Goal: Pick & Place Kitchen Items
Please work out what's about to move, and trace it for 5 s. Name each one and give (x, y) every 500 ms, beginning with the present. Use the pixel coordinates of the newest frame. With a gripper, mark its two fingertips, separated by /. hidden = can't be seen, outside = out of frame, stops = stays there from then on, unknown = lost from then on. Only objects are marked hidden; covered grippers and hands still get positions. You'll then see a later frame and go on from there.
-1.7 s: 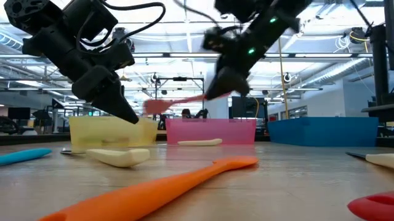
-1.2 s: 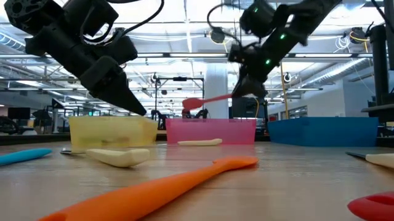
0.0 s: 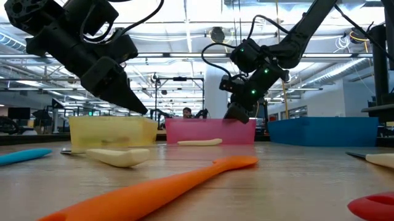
robot's left gripper: (148, 111)/(148, 112) (143, 113)/(136, 112) (109, 108)/(88, 105) (7, 105)/outside outside outside outside outside outside outside outside
robot's right gripper: (227, 120)/(228, 118) (220, 107)/(222, 103) (209, 86)/(211, 83) (205, 78)/(205, 76) stops

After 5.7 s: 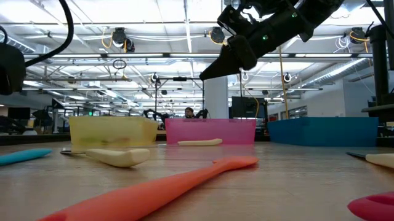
orange silicone spatula: hidden hidden hidden hidden (23, 118) (54, 125) (78, 124) (92, 121) (97, 117) (101, 111) (105, 106)
robot's left gripper: outside outside outside outside (66, 105)/(64, 103) (135, 110)/(135, 110) (162, 90)/(162, 89) (164, 87)/(164, 86) (164, 86)/(164, 85) (164, 87)/(163, 84) (167, 73)/(168, 68)
robot's right gripper: (205, 77)/(205, 76) (205, 78)/(206, 77) (206, 68)/(205, 69) (206, 63)/(205, 64) (205, 67)/(205, 70) (190, 100)/(189, 103) (147, 114)/(149, 117) (140, 109)/(141, 111) (140, 109)/(141, 110) (141, 110)/(141, 111) (148, 95)/(148, 95)

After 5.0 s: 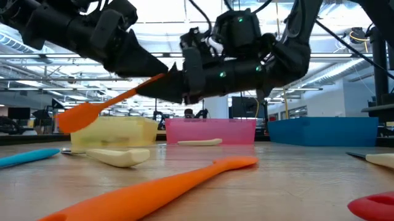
orange silicone spatula: (105, 106) (144, 107) (183, 109) (201, 115) (193, 121) (191, 114) (188, 118) (187, 128) hidden hidden hidden
pink plastic bin: (211, 131) (211, 131) (211, 131) (205, 131) (198, 131) stops
robot's left gripper: (167, 73)/(168, 68) (158, 33)/(158, 26) (155, 43)/(156, 37) (157, 46)/(158, 41) (157, 48)/(159, 43) (157, 48)/(158, 45) (157, 48)/(158, 44) (157, 48)/(158, 44) (157, 48)/(158, 44) (156, 51)/(157, 48) (152, 56)/(152, 44)
robot's right gripper: (148, 95)/(148, 95) (193, 79)/(193, 79) (220, 77)/(220, 77) (219, 100)/(220, 100) (213, 112)/(214, 113) (209, 98)/(209, 98) (207, 106)/(208, 107) (209, 111)/(210, 112) (212, 112)/(215, 113) (206, 98)/(210, 99) (190, 80)/(192, 82)

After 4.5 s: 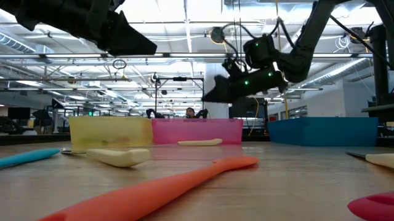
blue silicone spatula: (22, 158) (22, 158) (22, 158) (22, 158) (22, 158) (22, 158) (22, 158) (24, 159) (28, 159) (33, 158) (43, 155)
cream-handled knife: (110, 157) (110, 157) (110, 157) (110, 157) (110, 157) (110, 157) (110, 157) (112, 157) (114, 157) (117, 156) (121, 156)
robot's left gripper: (156, 51)/(157, 48) (152, 56)/(152, 44) (143, 50)/(140, 35) (131, 63)/(132, 49) (130, 62)/(132, 50) (82, 105)/(85, 94) outside/(6, 171) (27, 157)/(43, 153) (40, 173)/(54, 173) (42, 172)/(47, 173) (44, 153)/(47, 155)
robot's right gripper: (206, 98)/(210, 99) (190, 80)/(192, 82) (185, 72)/(185, 74) (184, 69)/(184, 71) (184, 70)/(184, 73) (185, 74)/(185, 76) (186, 79)/(186, 81) stops

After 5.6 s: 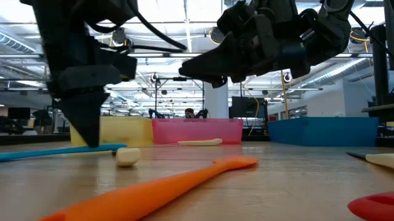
blue silicone spatula: (54, 152) (54, 152) (54, 152) (52, 152) (55, 151) (58, 151) (71, 145) (92, 142) (95, 141) (103, 137) (128, 123)
cream-handled knife: (126, 156) (126, 156) (126, 156) (124, 155) (128, 156) (132, 157) stops
robot's left gripper: (92, 144)/(94, 146) (102, 138)/(104, 139) (90, 145)/(92, 147) (90, 146)/(92, 149) (83, 161)/(87, 165) (101, 156)/(102, 156) (131, 139)/(133, 139) (145, 133)/(147, 133) (152, 127)/(155, 127) (152, 127)/(154, 128) (154, 111)/(159, 109)
robot's right gripper: (189, 69)/(186, 74) (193, 99)/(193, 101) (192, 96)/(192, 99) (192, 96)/(192, 99) (192, 96)/(192, 99) (191, 93)/(191, 96) (188, 106)/(189, 110) (168, 126)/(171, 133) (167, 123)/(169, 128) (167, 123)/(167, 124) (166, 117)/(167, 118)

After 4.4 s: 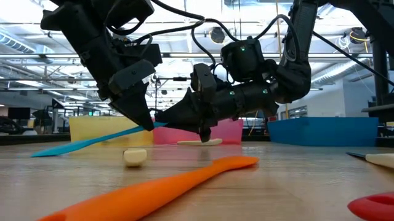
blue silicone spatula: (98, 140) (123, 126) (147, 111) (179, 93) (194, 103) (187, 108) (193, 109) (183, 129) hidden hidden hidden
pink plastic bin: (198, 131) (198, 131) (198, 131) (198, 131) (195, 131) (192, 131) (191, 131) (180, 131) stops
yellow plastic bin: (112, 131) (112, 131) (112, 131) (113, 131) (111, 131) (108, 131) (106, 131) (94, 131) stops
robot's left gripper: (152, 127)/(155, 127) (152, 122)/(157, 123) (150, 60)/(155, 55) (142, 62)/(146, 59) (144, 65)/(149, 62) stops
robot's right gripper: (167, 122)/(167, 124) (167, 122)/(167, 123) (174, 93)/(175, 93) (202, 55)/(203, 55) (217, 84)/(218, 84) (204, 93)/(205, 93) (203, 94)/(204, 94) (199, 110)/(201, 110) (199, 106)/(203, 106) (194, 95)/(196, 96) (204, 91)/(198, 91)

